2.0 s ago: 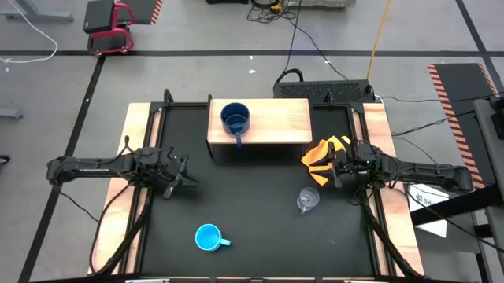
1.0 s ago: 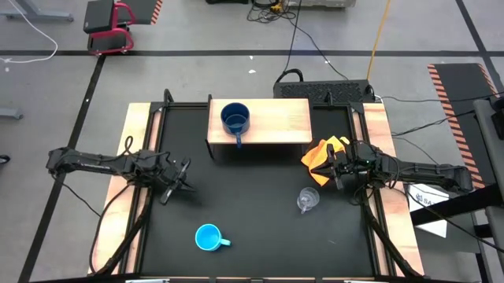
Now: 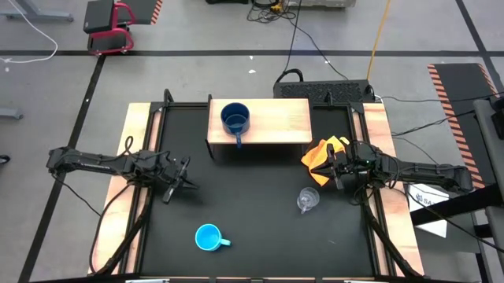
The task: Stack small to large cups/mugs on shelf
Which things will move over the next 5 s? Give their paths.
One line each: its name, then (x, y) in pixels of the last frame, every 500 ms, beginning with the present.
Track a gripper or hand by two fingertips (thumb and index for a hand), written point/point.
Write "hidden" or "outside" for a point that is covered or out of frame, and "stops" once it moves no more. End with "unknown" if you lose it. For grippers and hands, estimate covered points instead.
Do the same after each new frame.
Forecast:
left gripper: (198, 188)/(199, 187) (198, 188)/(199, 187) (198, 189)/(199, 188) (199, 187)/(200, 186) (199, 185)/(200, 184) (197, 183)/(198, 182) (196, 182)/(197, 180) (194, 186)/(197, 182) (191, 195)/(197, 186) (187, 201)/(197, 188) (185, 202)/(196, 189)
right gripper: (310, 172)/(310, 171) (310, 172)/(310, 171) (310, 172)/(310, 171) (311, 177)/(311, 176) (312, 182)/(312, 180) stops

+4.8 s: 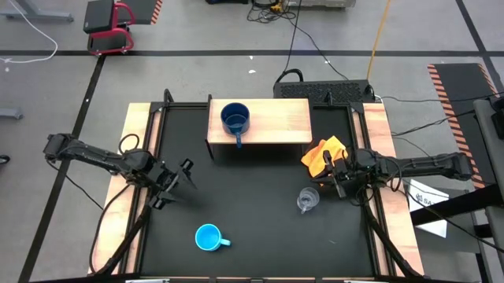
left gripper: (185, 202)/(196, 189) (184, 203)/(197, 190) (190, 200)/(202, 188) (193, 197)/(205, 183) (198, 194)/(207, 179) (203, 198)/(211, 185) (203, 213)/(210, 200) (203, 226)/(211, 214) (205, 234)/(212, 221) stops

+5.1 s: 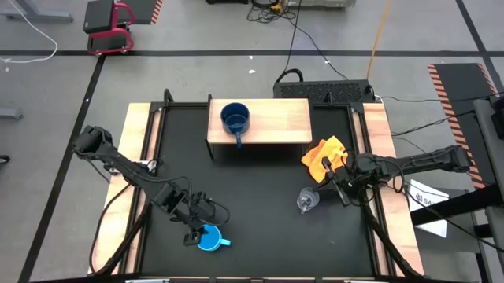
light blue mug: (210, 237) (210, 237) (210, 238) (211, 238) (211, 239) (211, 239) (211, 239) (210, 242) (212, 245) (222, 218) (234, 180)
left gripper: (207, 233)/(213, 222) (208, 231)/(212, 223) (209, 230)/(210, 226) (209, 232)/(211, 228) (210, 233)/(212, 230) (210, 233)/(211, 230) (210, 232)/(212, 229) (209, 233)/(211, 230) (212, 236)/(214, 233) (218, 208)/(219, 205) (223, 169)/(223, 166)

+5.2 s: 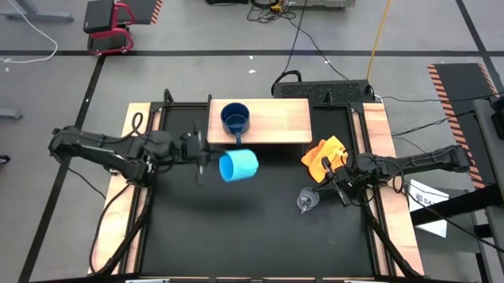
light blue mug: (239, 165) (234, 119) (238, 87) (246, 62) (250, 52) (251, 66) (255, 83) (262, 100) (267, 111) (265, 114) (261, 117)
left gripper: (225, 154)/(225, 151) (221, 109)/(221, 106) (228, 76)/(228, 73) (237, 50)/(238, 47) (240, 39)/(242, 36) (244, 52)/(246, 49) (250, 70)/(253, 68) (260, 87)/(263, 85) (266, 99)/(270, 97) (266, 102)/(269, 101) (263, 106)/(266, 104)
human hand: outside outside outside (197, 278)/(195, 255) (209, 274)/(201, 248) (214, 277)/(211, 255) (218, 281)/(222, 265) (226, 281)/(232, 271) (231, 281)/(240, 273) stops

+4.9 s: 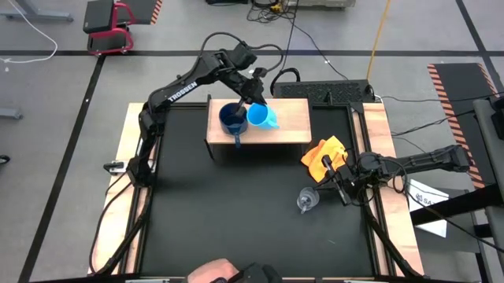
human hand: (230, 281)/(240, 274) (227, 280)/(237, 270) (227, 281)/(237, 270) (228, 281)/(238, 272) (228, 281)/(238, 274) (232, 281)/(242, 273) (233, 281)/(243, 275) (239, 281)/(250, 278) stops

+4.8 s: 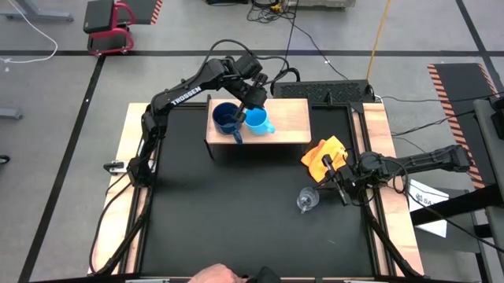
left gripper: (261, 110)/(264, 108) (261, 111)/(264, 108) (261, 112)/(265, 109) (261, 112)/(265, 109) (260, 114)/(266, 109) (258, 110)/(263, 103) (255, 104)/(259, 95) (253, 98)/(255, 88) (237, 97)/(238, 90) (222, 101)/(222, 98) (209, 109)/(209, 105)

